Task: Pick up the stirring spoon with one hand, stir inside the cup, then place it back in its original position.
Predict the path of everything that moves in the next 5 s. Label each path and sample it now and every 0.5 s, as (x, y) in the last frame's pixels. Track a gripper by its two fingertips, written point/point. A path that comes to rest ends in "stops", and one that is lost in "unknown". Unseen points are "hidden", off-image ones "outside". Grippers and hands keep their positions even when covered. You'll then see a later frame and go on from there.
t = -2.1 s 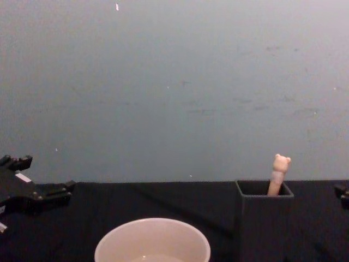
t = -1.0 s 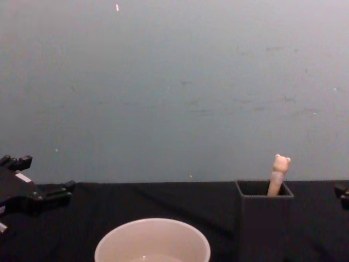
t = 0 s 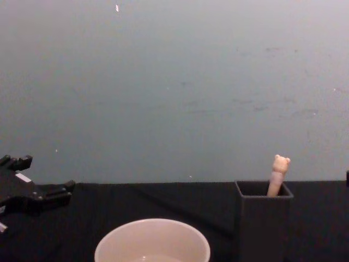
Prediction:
metal spoon with bear-shaped handle: (269, 210) (269, 210) (269, 210) (269, 210) (269, 210) (269, 210) (269, 210) (270, 209) (270, 209) (273, 196) (276, 167)
robot's right gripper: outside (317, 185)/outside (285, 182)/(317, 167) (268, 174)/(300, 164) (264, 176)/(296, 167) (264, 175)/(297, 167) (270, 173)/(290, 168) (278, 171)/(285, 170) (278, 172)/(285, 170) (281, 164)/(288, 162) (292, 125)/(299, 125)

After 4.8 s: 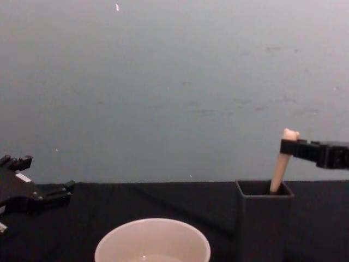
metal spoon with bear-shaped handle: (274, 188) (279, 136) (261, 105) (220, 130) (194, 185) (178, 223) (146, 237) (156, 218) (176, 214) (178, 228) (149, 225)
robot's right gripper: (286, 145)/(294, 145) (300, 92)/(307, 93) (286, 53)/(293, 56) (239, 77)/(246, 78) (206, 134)/(213, 131) (186, 173)/(194, 169) (150, 188)/(158, 183) (148, 173)/(157, 168) (176, 168)/(184, 164) (184, 179)/(191, 174) (146, 178)/(155, 173)

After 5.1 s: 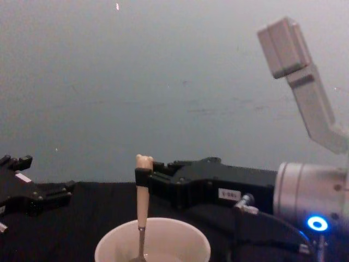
metal spoon with bear-shaped handle: (142, 224) (160, 202) (176, 220) (160, 235) (144, 222) (151, 224) (164, 230) (162, 241) (148, 232) (161, 215) (182, 219)
robot's right gripper: (142, 176)/(151, 171) (159, 158)/(167, 154) (179, 173)/(186, 168) (160, 185)/(168, 178) (135, 177)/(144, 172) (158, 171)/(167, 166) (177, 182)/(185, 176) (163, 191)/(171, 184) (140, 182)/(149, 177) (159, 168)/(167, 163) (189, 171)/(197, 166)

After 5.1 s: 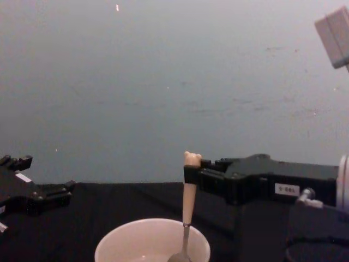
metal spoon with bear-shaped handle: (187, 221) (158, 233) (161, 219) (164, 205) (197, 174) (237, 137) (272, 117) (284, 130) (279, 159) (273, 189) (270, 205)
robot's right gripper: (189, 172)/(197, 168) (162, 182)/(170, 177) (155, 175)/(164, 171) (165, 160)/(174, 157) (195, 119)/(204, 119) (252, 74)/(260, 76) (295, 68)/(302, 70) (304, 80)/(311, 81) (293, 112)/(301, 112) (283, 146)/(291, 146) (279, 167)/(287, 166)

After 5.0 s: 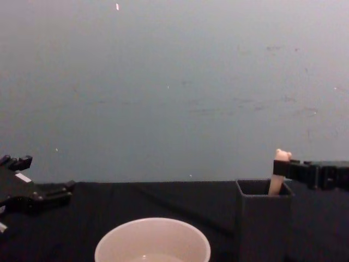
robot's right gripper: (279, 167)/(287, 166) (280, 174)/(287, 174) (280, 175)/(287, 174) (270, 175)/(292, 172) (265, 176)/(299, 172) (273, 134)/(312, 130) (312, 137)/outside (317, 206)/outside stops

